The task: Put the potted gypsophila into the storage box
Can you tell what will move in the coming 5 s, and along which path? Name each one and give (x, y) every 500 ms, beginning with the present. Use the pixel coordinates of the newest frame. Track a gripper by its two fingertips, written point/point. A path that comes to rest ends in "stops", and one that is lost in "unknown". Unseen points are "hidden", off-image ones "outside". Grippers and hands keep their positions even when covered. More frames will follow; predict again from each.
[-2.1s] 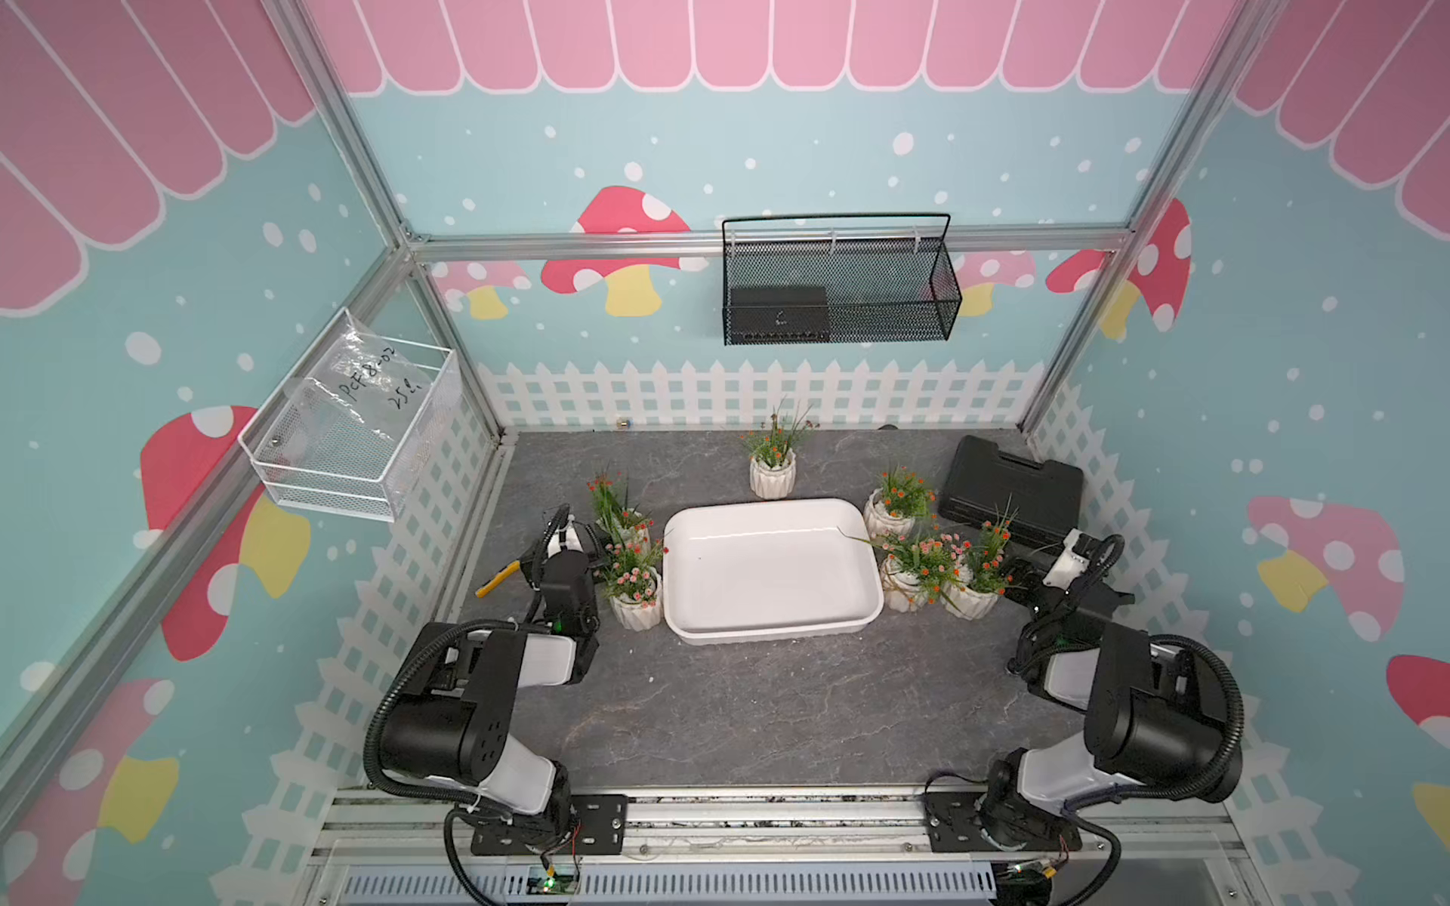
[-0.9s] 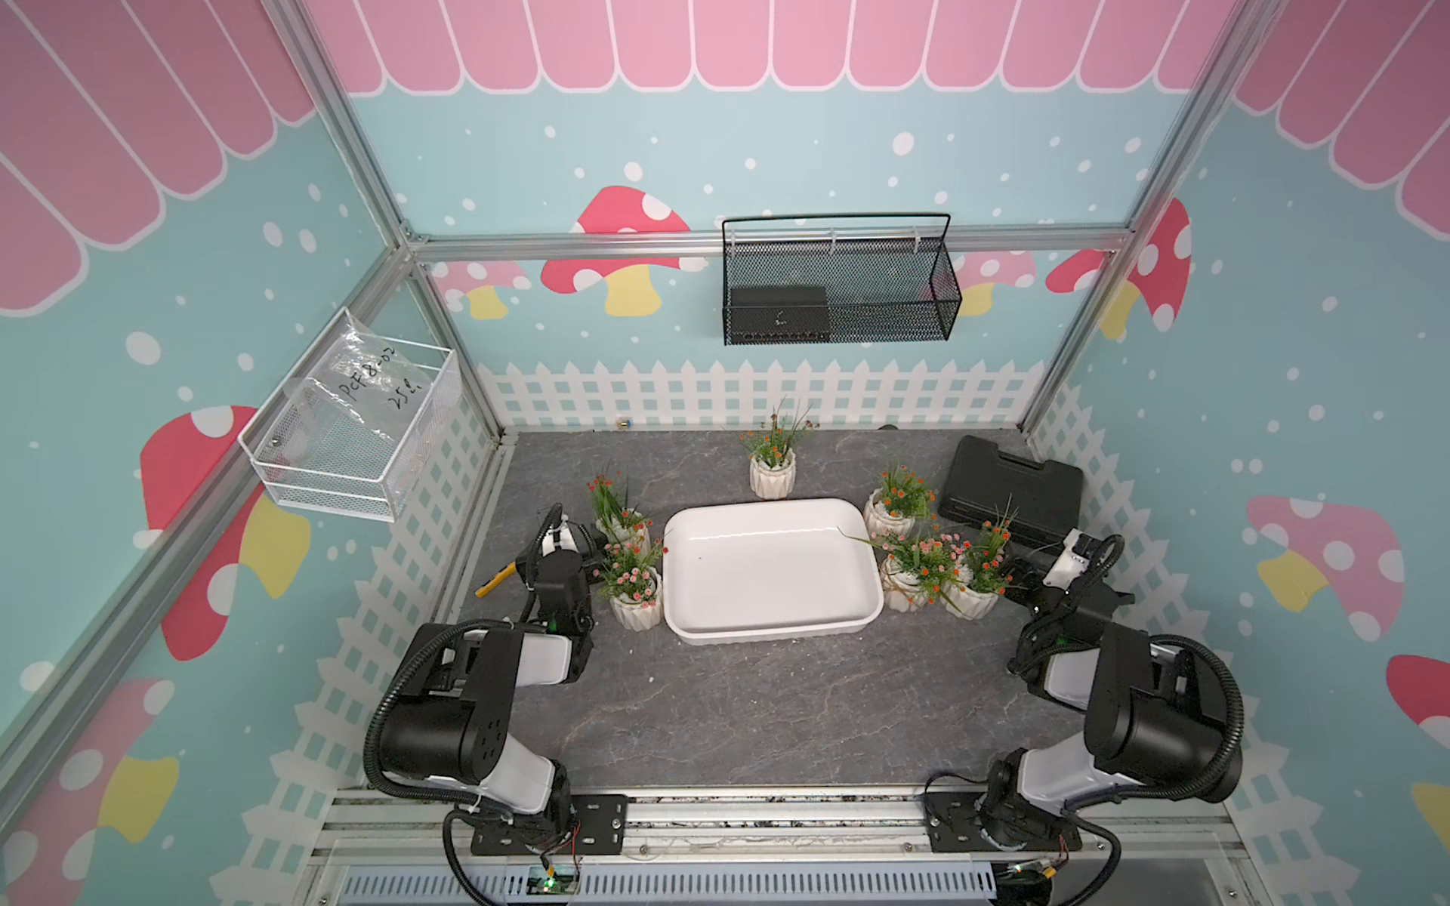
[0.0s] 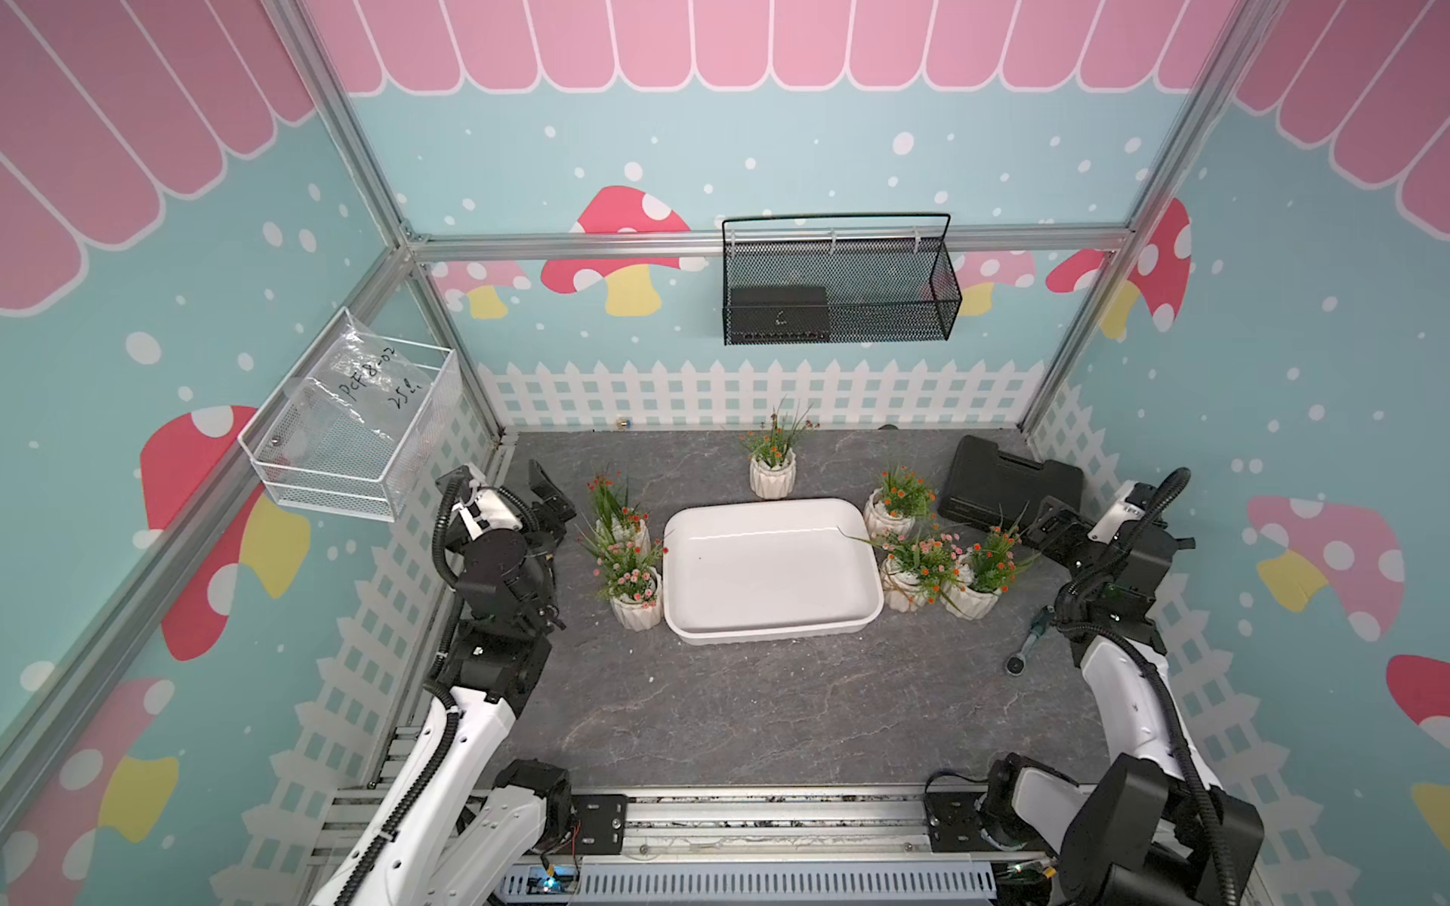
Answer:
white pot with red flowers: (976, 578) (976, 578) (976, 578) (976, 578) (976, 578) (976, 578) (982, 576) (995, 570) (974, 549) (927, 519) (866, 514)
robot's left gripper: (476, 497)/(536, 464) (685, 484)/(733, 486) (760, 516)/(797, 523) (776, 522)/(810, 528) (780, 525)/(814, 531) (782, 523)/(815, 529) (785, 526)/(817, 532) (788, 530)/(820, 536) (787, 531)/(818, 538) (780, 541)/(811, 548) (736, 548)/(767, 553)
robot's right gripper: (1048, 500)/(1095, 527) (1076, 539)/(1109, 569) (1046, 576)/(1073, 604) (1009, 580)/(1034, 601) (1000, 583)/(1018, 598) (997, 579)/(1010, 588) (1001, 579)/(1010, 585) (1014, 584)/(1020, 587) (1035, 539)/(1041, 542) (984, 510)/(990, 511) (871, 500)/(877, 499)

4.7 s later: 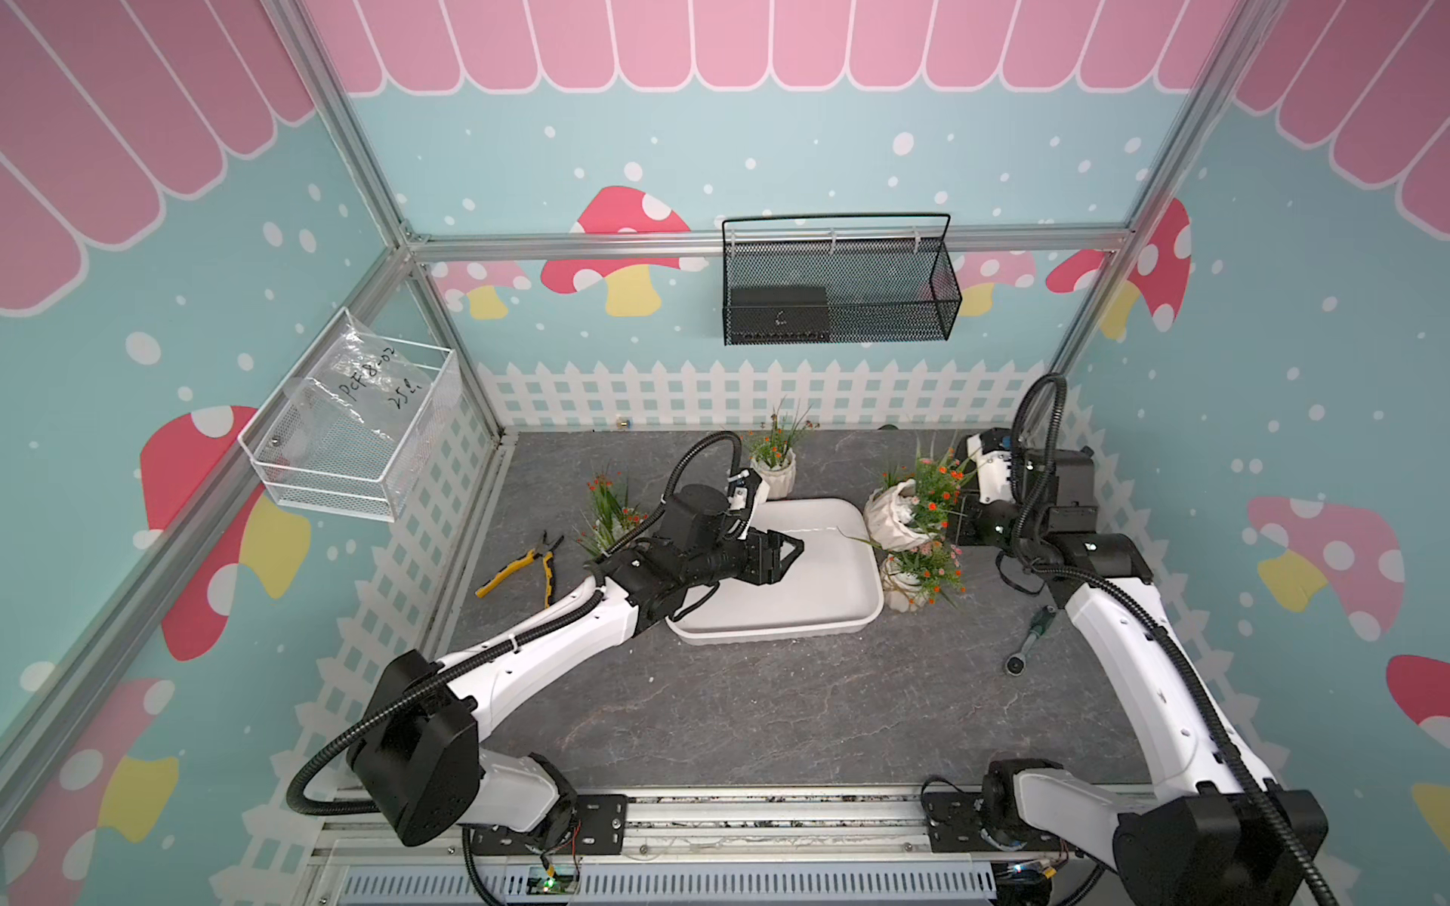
white pot with red flowers: (909, 507) (838, 518) (768, 528) (710, 538) stops
robot's left gripper: (771, 540)/(802, 547) (705, 554)/(737, 556) (650, 573)/(683, 569) (623, 584)/(656, 574) (577, 596)/(611, 578) (549, 602)/(581, 578) (550, 604)/(573, 585) (580, 610)/(599, 596) (597, 600)/(614, 589) (602, 598)/(617, 588) (607, 594)/(616, 589)
robot's right gripper: (935, 503)/(941, 503) (832, 502)/(837, 501) (736, 527)/(741, 525) (722, 524)/(727, 522) (713, 528)/(721, 526) (721, 520)/(746, 513) (797, 531)/(821, 525) (794, 553)/(814, 542) (792, 556)/(812, 544) stops

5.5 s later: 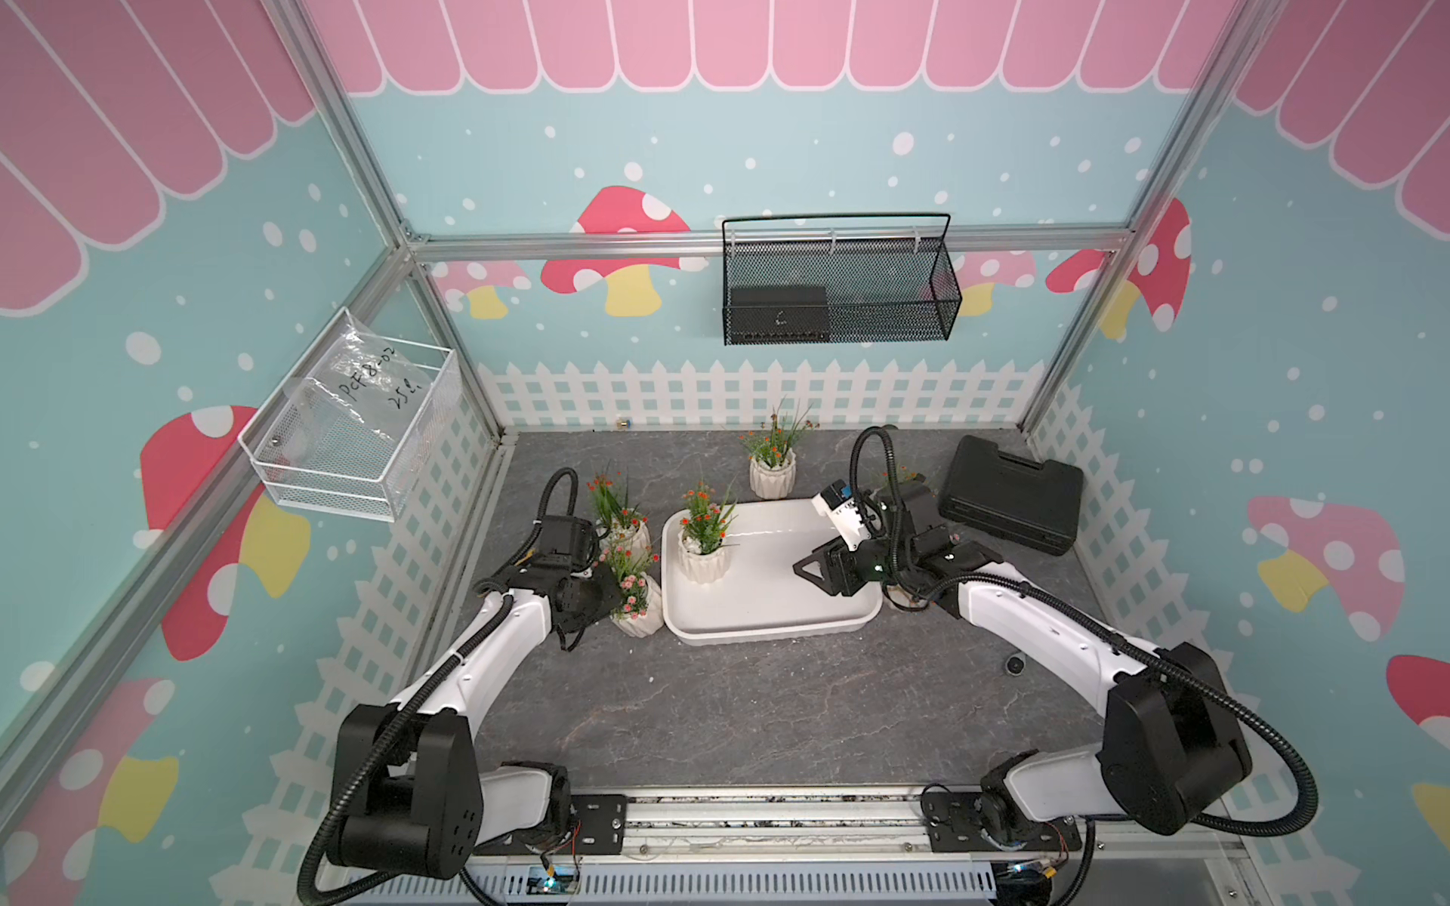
white pot with pink flowers: (634, 596) (623, 564) (707, 570) (776, 555) (773, 539) (764, 534) stops
robot's left gripper: (605, 603)/(610, 600) (589, 566)/(594, 564) (685, 554)/(690, 555) (755, 537)/(760, 539) (759, 524)/(763, 525) (749, 516)/(754, 517) (744, 517)/(748, 518) (732, 516)/(747, 520) (733, 492)/(755, 497) (712, 525)/(735, 530) (716, 550)/(735, 555)
robot's right gripper: (795, 568)/(813, 555) (798, 564)/(816, 551) (809, 563)/(829, 551) (840, 558)/(862, 550) (850, 554)/(874, 548) (853, 552)/(877, 547) (851, 554)/(874, 549) (850, 555)/(873, 549) (855, 551)/(879, 545) (873, 549)/(900, 544) (841, 567)/(859, 558)

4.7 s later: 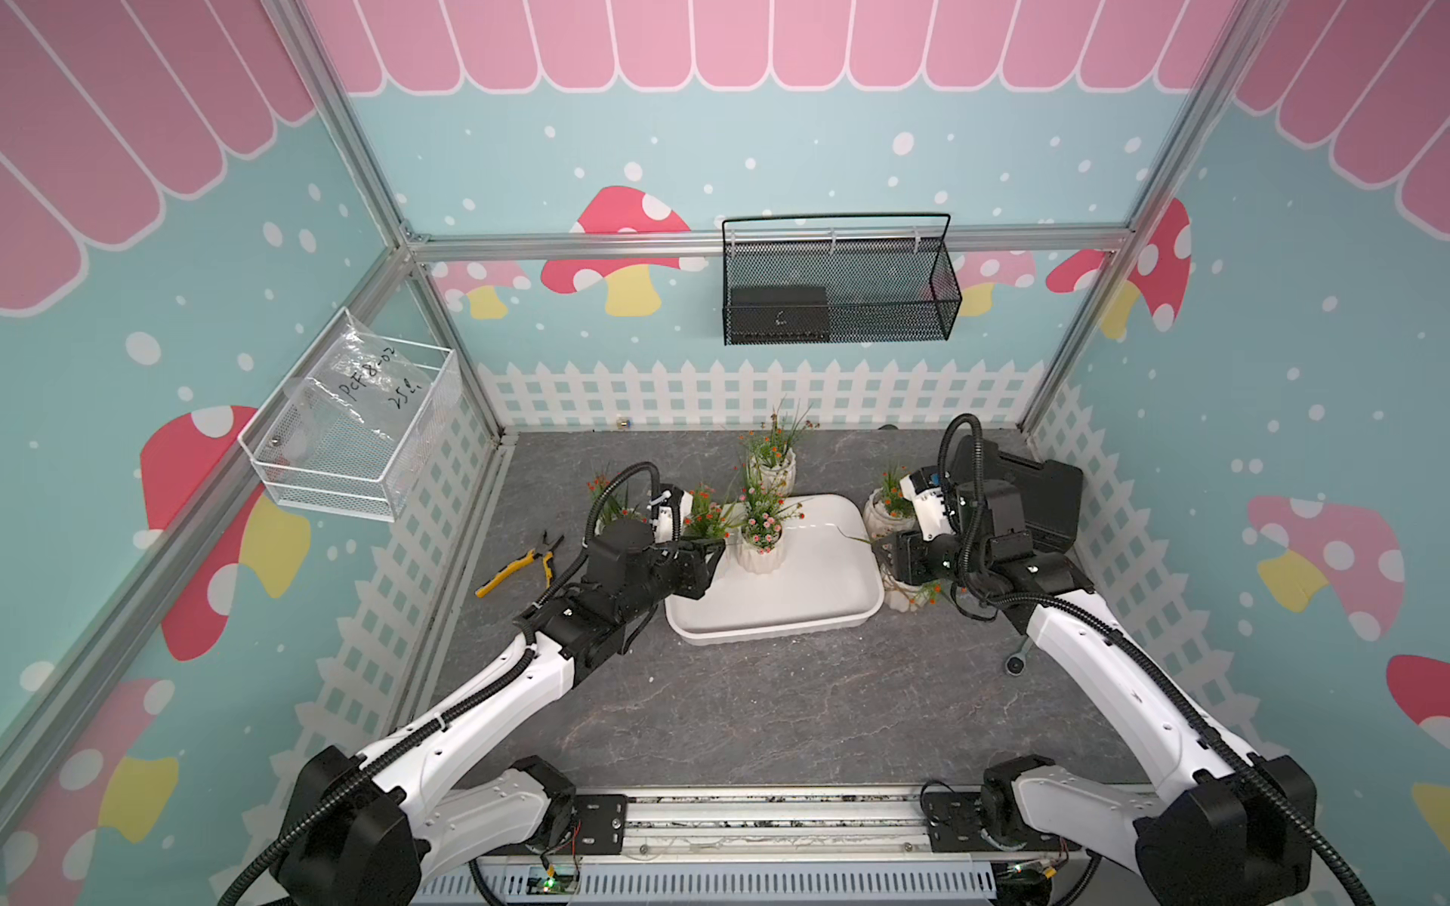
twine-tied pot with pink flowers: (913, 573) (913, 573) (913, 573) (913, 573) (913, 573) (913, 573) (915, 571) (922, 564) hidden (872, 535) (843, 535)
robot's left gripper: (704, 541)/(725, 545) (717, 554)/(735, 560) (714, 567)/(732, 572) (718, 570)/(737, 576) stops
robot's right gripper: (873, 547)/(899, 541) (838, 587)/(854, 580) (856, 577)/(876, 571) (878, 574)/(897, 570) (883, 571)/(896, 568) (886, 574)/(896, 572) (887, 572)/(892, 571) (904, 548)/(909, 547) (873, 529)/(878, 526) (828, 536)/(833, 534) (808, 534)/(812, 531)

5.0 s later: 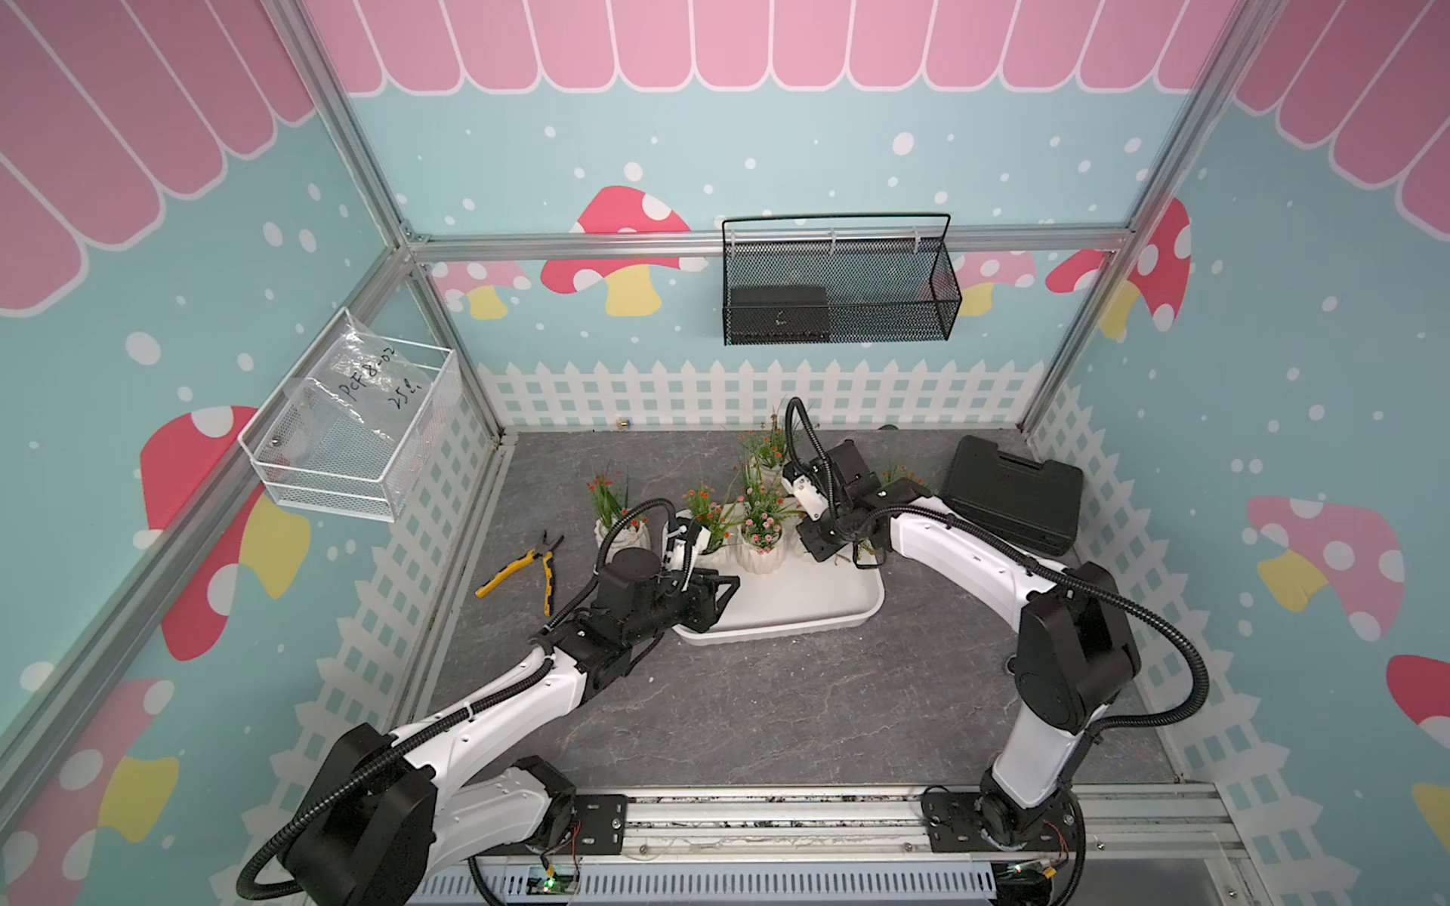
robot's left gripper: (719, 575)/(739, 582) (718, 577)/(738, 584) (718, 577)/(738, 585) (716, 578)/(736, 585) (719, 573)/(740, 582) (733, 575)/(753, 588) (737, 584)/(757, 596) stops
robot's right gripper: (808, 534)/(812, 531) (803, 533)/(807, 530) (797, 531)/(805, 526) (797, 516)/(811, 509) (871, 503)/(900, 500) (957, 503)/(985, 513) (952, 525)/(972, 535) (926, 527)/(945, 536) (913, 522)/(931, 530) (907, 506)/(925, 513) (906, 503)/(922, 509)

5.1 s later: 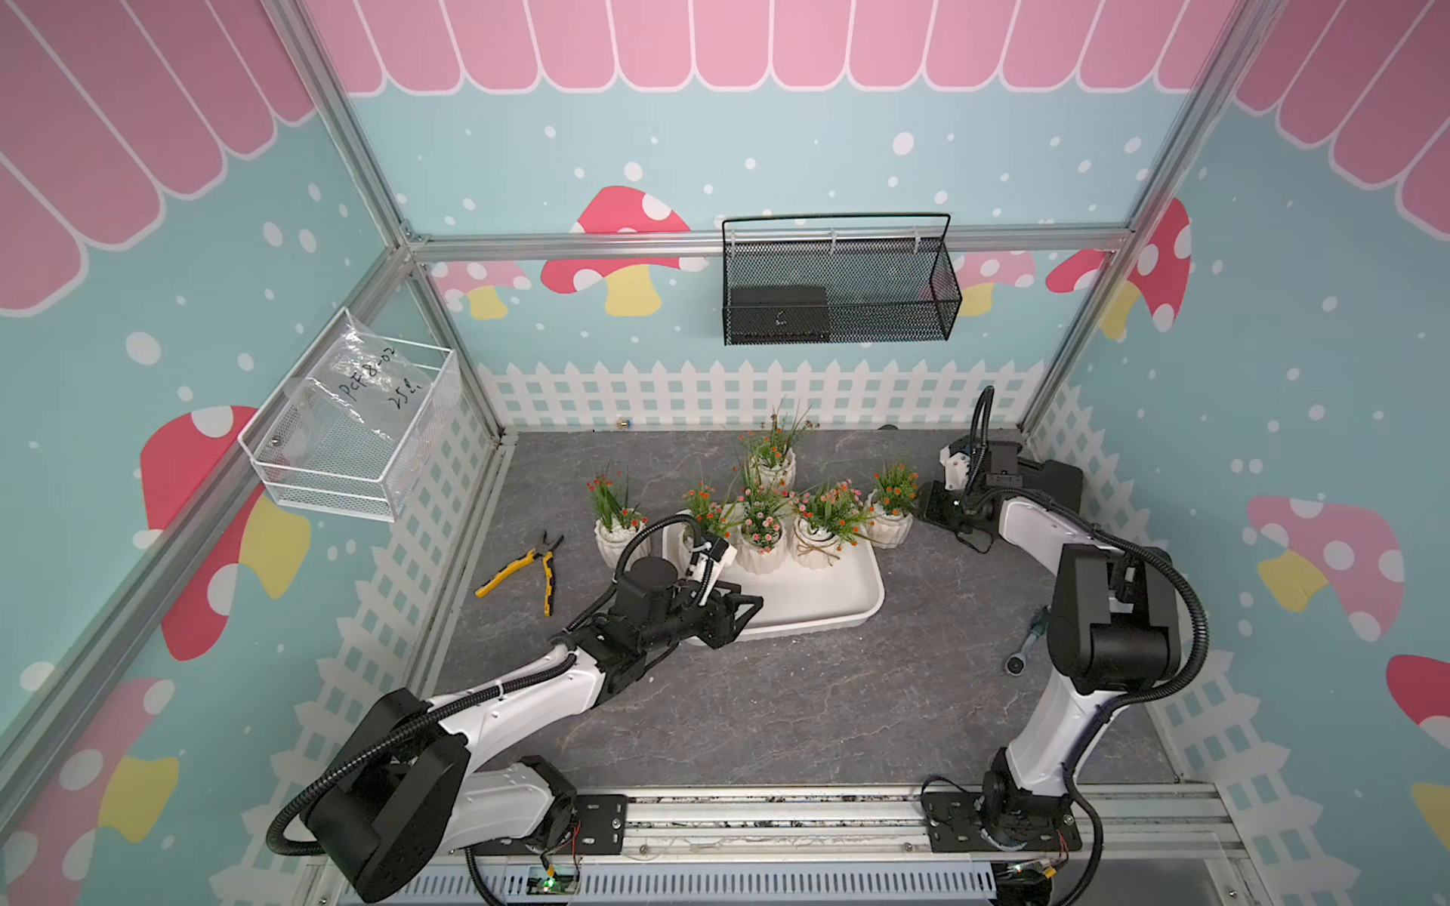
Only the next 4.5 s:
white pot with red flowers: (707, 541) (707, 541) (707, 541) (707, 541) (707, 541) (707, 541) (707, 541) (711, 542) (732, 545) (752, 548)
white pot with pink flowers: (761, 535) (761, 535) (761, 535) (761, 535) (761, 535) (761, 535) (761, 535) (765, 535) (786, 538) (807, 541)
white pot with orange flowers: (890, 510) (890, 510) (890, 510) (900, 519) (911, 521) (893, 532) (851, 556) (812, 578) stops
white storage box: (773, 569) (773, 569) (773, 569) (773, 569) (773, 569) (773, 569) (773, 569) (777, 570) (797, 576) (818, 582)
robot's left gripper: (742, 590)/(762, 603) (740, 592)/(761, 605) (740, 593)/(761, 606) (741, 592)/(762, 605) (735, 585)/(757, 597) (714, 583)/(737, 588) (636, 609)/(655, 603) (660, 617)/(675, 612) (675, 610)/(678, 609) (713, 615)/(716, 614)
robot's right gripper: (906, 503)/(922, 509) (903, 506)/(917, 511) (905, 505)/(914, 507) (918, 515)/(924, 516) (940, 515)/(945, 515) (921, 525)/(927, 525) (868, 543)/(873, 542) (825, 567)/(829, 565) stops

